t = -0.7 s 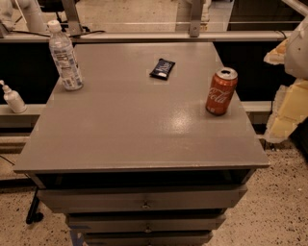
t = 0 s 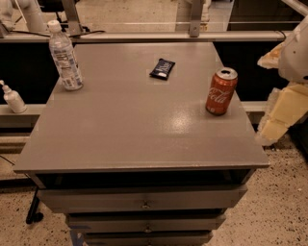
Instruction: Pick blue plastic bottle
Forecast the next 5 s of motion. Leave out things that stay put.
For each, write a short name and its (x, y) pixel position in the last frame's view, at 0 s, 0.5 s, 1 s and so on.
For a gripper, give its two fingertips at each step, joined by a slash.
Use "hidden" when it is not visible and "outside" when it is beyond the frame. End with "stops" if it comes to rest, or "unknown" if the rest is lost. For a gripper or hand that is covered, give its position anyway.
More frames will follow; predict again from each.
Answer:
robot gripper: (260, 140)/(259, 63) (208, 146)/(216, 72) (156, 152)/(173, 80) (129, 142)/(155, 80) (125, 138)/(154, 76) (119, 132)/(150, 73) (109, 117)/(144, 65) (101, 103)/(137, 55) (94, 95)/(131, 51) (87, 88)/(123, 50) (75, 83)/(113, 49)

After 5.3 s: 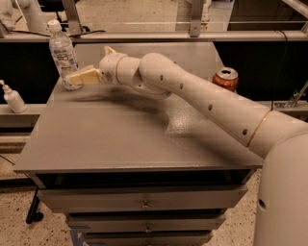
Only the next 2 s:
clear plastic water bottle: (65, 59) (66, 58) (69, 55) (71, 50) (71, 42)
robot gripper: (66, 79)/(106, 48) (60, 74)/(93, 48) (58, 66)/(76, 51) (60, 62)/(77, 48) (61, 55)/(79, 40)

